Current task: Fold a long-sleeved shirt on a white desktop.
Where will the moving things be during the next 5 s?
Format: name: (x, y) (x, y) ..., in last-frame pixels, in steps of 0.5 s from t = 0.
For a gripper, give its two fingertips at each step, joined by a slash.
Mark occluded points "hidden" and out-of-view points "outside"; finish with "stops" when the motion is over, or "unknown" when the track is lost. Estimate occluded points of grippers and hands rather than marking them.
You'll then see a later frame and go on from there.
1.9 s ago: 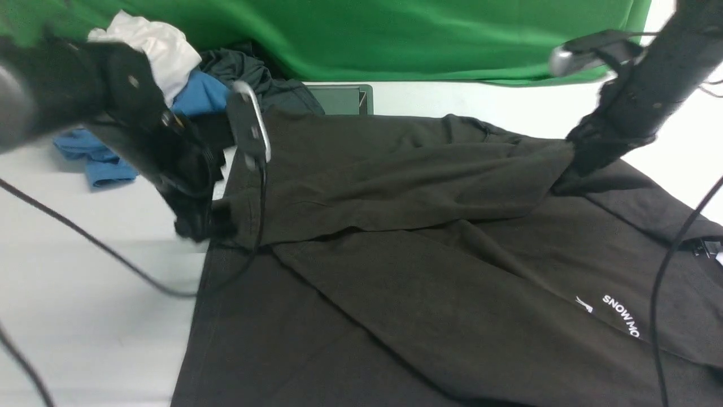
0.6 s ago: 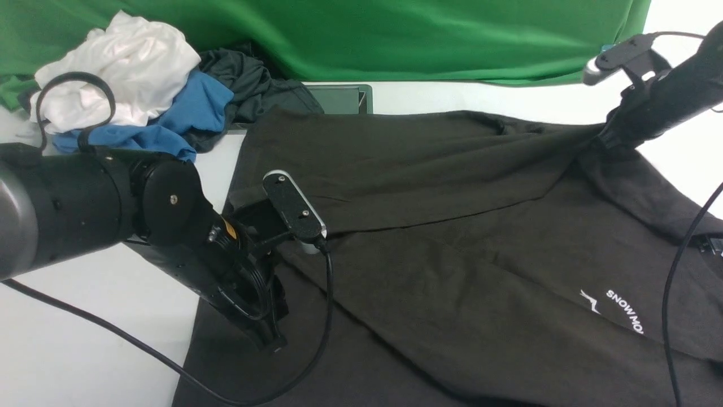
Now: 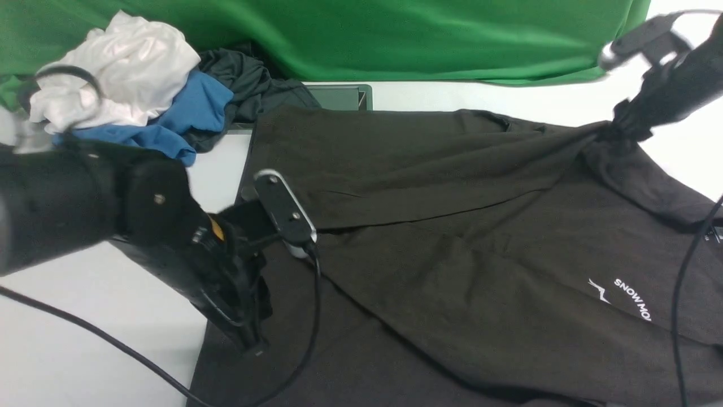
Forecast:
dark grey long-sleeved shirt: (474, 278) (474, 278) (474, 278) (473, 280) (467, 287) (465, 291) (465, 295) (465, 297) (452, 265) (441, 235) (439, 222)
robot's left gripper: (265, 317)/(265, 318) (262, 381)/(264, 398) (271, 399)/outside outside outside outside outside outside (209, 254)/(211, 256) (230, 202)/(232, 204) (237, 157)/(239, 159)
robot's right gripper: (647, 160)/(683, 143) (701, 90)/(718, 86) (602, 161)/(617, 152) (596, 189)/(612, 179) outside/(684, 399) outside outside outside (711, 282)/(715, 279) (670, 195)/(673, 193) (651, 179)/(655, 177)

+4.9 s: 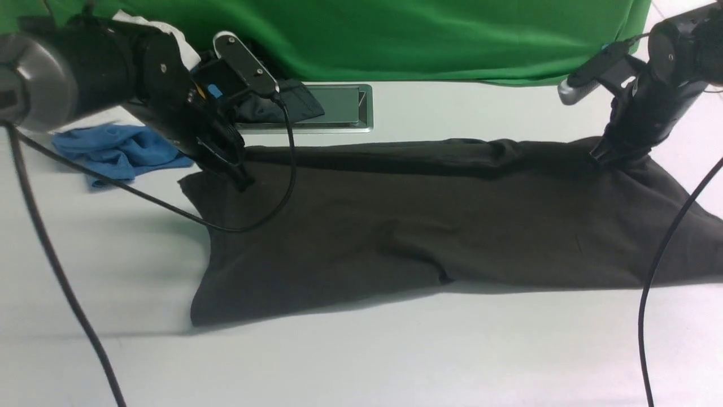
dark grey long-sleeved shirt: (438, 223) (441, 219) (441, 219) (441, 219) (441, 219) (441, 219) (441, 219) (437, 211) (435, 202) stops
robot's left gripper: (232, 161)/(234, 163) (242, 136)/(251, 149) (242, 119)/(244, 120) (264, 182)/(265, 183) (222, 188)/(228, 191) (191, 170)/(214, 193) (211, 193)/(219, 204) (198, 127)/(200, 129) (209, 88)/(211, 90) (210, 107)/(227, 122) (215, 49)/(221, 52)
robot's right gripper: (653, 184)/(657, 182) (640, 172)/(681, 151) (527, 186)/(529, 185) (513, 132)/(516, 132) (569, 93)/(576, 90) (539, 147)/(545, 143) (536, 145)/(543, 142) (537, 142)/(544, 138) (559, 138)/(568, 134) (690, 201)/outside (677, 257)/outside

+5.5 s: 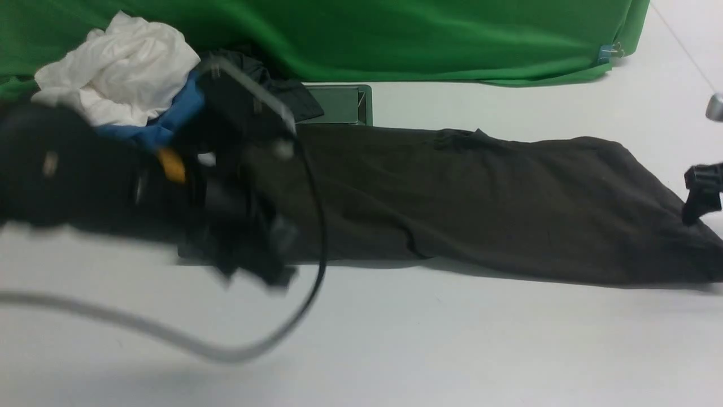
dark grey long-sleeved shirt: (441, 202) (472, 210) (504, 218) (511, 212) (495, 197) (468, 202) (445, 211) (438, 215) stops
robot's left gripper: (286, 227)/(287, 228) (268, 257)/(269, 259) (214, 245)/(216, 247) (201, 245)/(203, 247) (199, 246)/(201, 248) (192, 250)/(194, 252) (181, 243)/(182, 245) (180, 243)/(182, 244) (296, 156)/(298, 157) (352, 162)/(353, 163) (271, 158)/(272, 158)
robot's right gripper: (722, 246)/outside (698, 261)/outside outside outside (588, 25)/(595, 27) (456, 48)/(463, 49) (356, 133)/(367, 135) (471, 106)/(492, 103) (600, 164)/(610, 163) (568, 202)/(576, 201) (549, 162)/(557, 160)

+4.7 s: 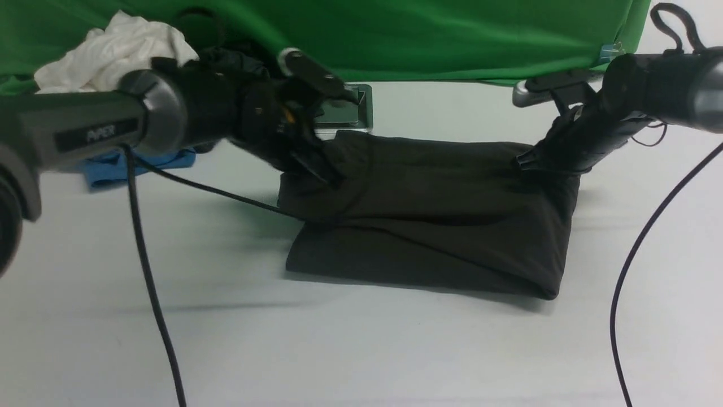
robot's left gripper: (319, 166)/(320, 167) (263, 132)/(264, 133) (215, 126)/(216, 126) (167, 255)/(168, 257) (174, 255)/(175, 256) stops
robot's right gripper: (564, 200)/(571, 199) (542, 143)/(550, 141) (568, 201)/(578, 200) (558, 195)/(568, 192) (424, 235)/(441, 211) (420, 240)/(432, 223) (429, 213)/(433, 207) (427, 233)/(441, 212) (423, 245)/(436, 227) (433, 226)/(435, 223) (444, 250)/(454, 233)

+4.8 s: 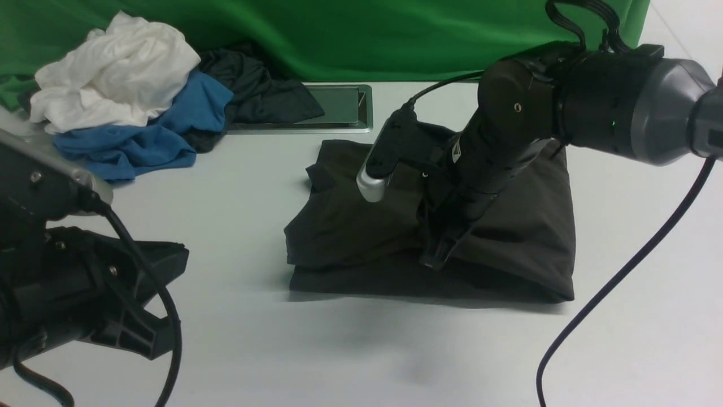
robot's left gripper: (174, 259)/(176, 260) (174, 258)/(176, 260) (78, 249)/(81, 251) (40, 302)/(43, 304) (65, 328)/(67, 330) (64, 328)/(67, 330) (64, 327)/(67, 330) (64, 327)/(67, 330) (61, 326)/(64, 329) (22, 321)/(25, 321) (74, 352)/(77, 353)
robot's right gripper: (448, 243)/(450, 239) (438, 223)/(465, 191) (584, 187)/(590, 185) outside outside outside outside outside outside stops

